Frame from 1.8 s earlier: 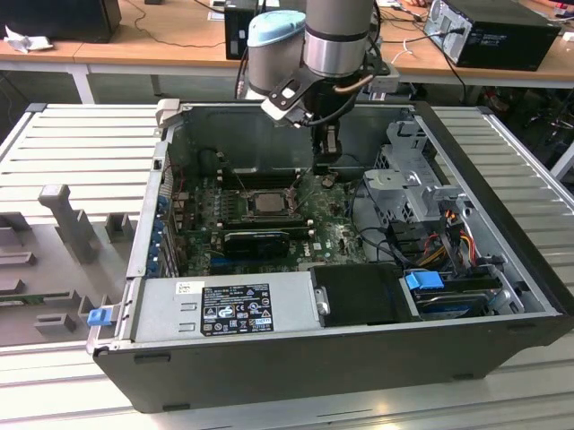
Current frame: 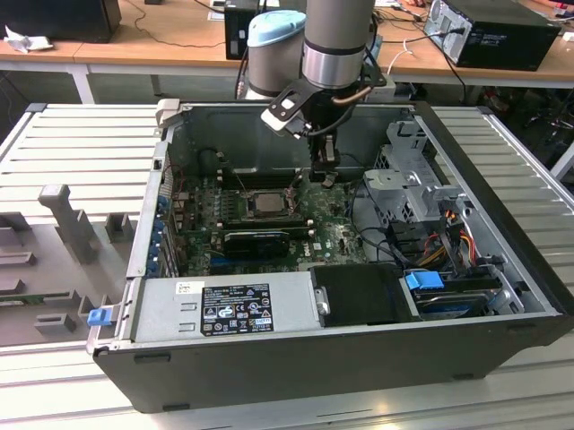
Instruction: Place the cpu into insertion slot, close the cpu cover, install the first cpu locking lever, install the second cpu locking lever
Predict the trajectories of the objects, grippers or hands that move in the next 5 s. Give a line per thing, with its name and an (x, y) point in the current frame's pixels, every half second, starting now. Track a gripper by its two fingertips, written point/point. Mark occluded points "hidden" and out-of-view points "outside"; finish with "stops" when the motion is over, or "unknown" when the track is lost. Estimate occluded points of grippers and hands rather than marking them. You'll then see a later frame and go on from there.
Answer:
metal cpu socket cover: (299, 186) (296, 186) (292, 186) (285, 190) (272, 200) stops
gripper: (317, 183)/(317, 182) (315, 183)/(315, 182) (308, 183)/(308, 183) (305, 183)/(305, 183) (302, 183)/(302, 183) (300, 183)/(300, 183) (296, 185)/(296, 185) (289, 191)/(289, 191) (280, 193)/(280, 193) (274, 193)/(274, 193) (268, 194)/(268, 193)

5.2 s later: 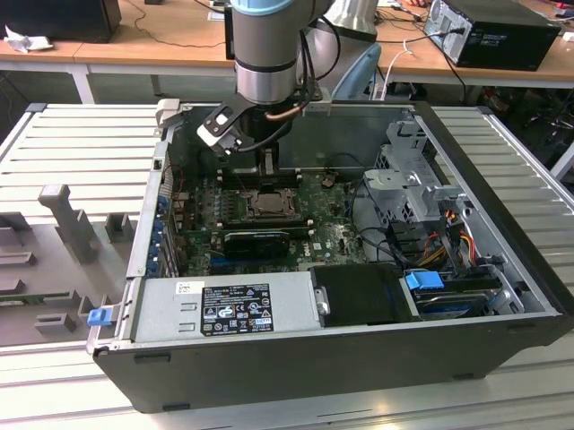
gripper: (266, 194)/(266, 193) (266, 193)/(266, 193) (266, 190)/(266, 190) (267, 182)/(267, 181) (267, 176)/(267, 176) (267, 175)/(267, 175) stops

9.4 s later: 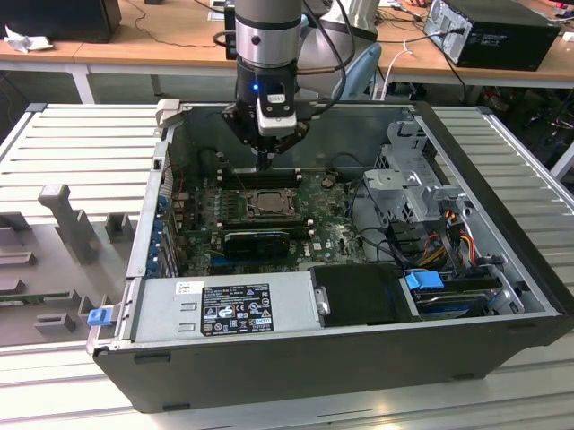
gripper: (264, 170)/(264, 170) (264, 170)/(264, 170) (264, 170)/(263, 170) (263, 170)/(263, 170) (263, 170)/(262, 170) (263, 170)/(262, 170) (259, 171)/(258, 171) (251, 174)/(251, 174) (250, 175)/(250, 175) (240, 176)/(240, 176) (229, 178)/(228, 178)

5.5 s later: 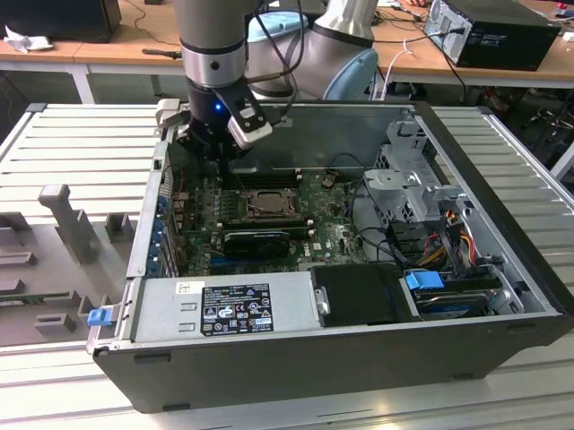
metal cpu locking lever: (237, 176) (237, 176) (237, 176) (239, 175) (242, 174) (251, 177) (259, 180) (265, 182) stops
gripper: (224, 178)/(224, 178) (224, 174)/(223, 174) (225, 172)/(225, 172) (227, 173)/(227, 173) (233, 173)/(233, 173) (244, 174)/(243, 174) (254, 174)/(254, 174) (260, 174)/(260, 174) (263, 174)/(262, 174) stops

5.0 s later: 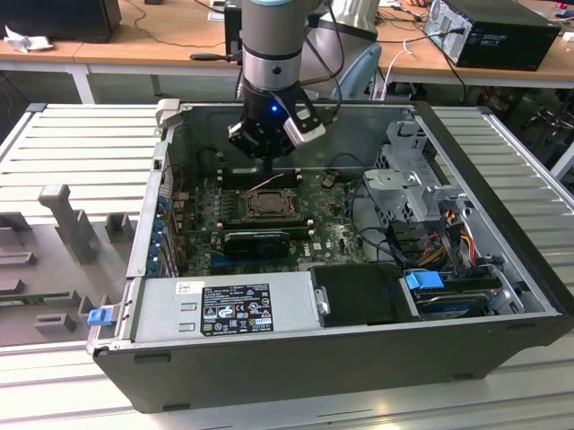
gripper: (266, 174)/(266, 174) (268, 176)/(268, 176) (269, 176)/(269, 176) (271, 178)/(271, 178) (273, 180)/(273, 180) (275, 183)/(275, 183) (277, 186)/(277, 186) (277, 188)/(277, 188) (277, 191)/(277, 191) (277, 188)/(277, 188) (278, 183)/(277, 183)

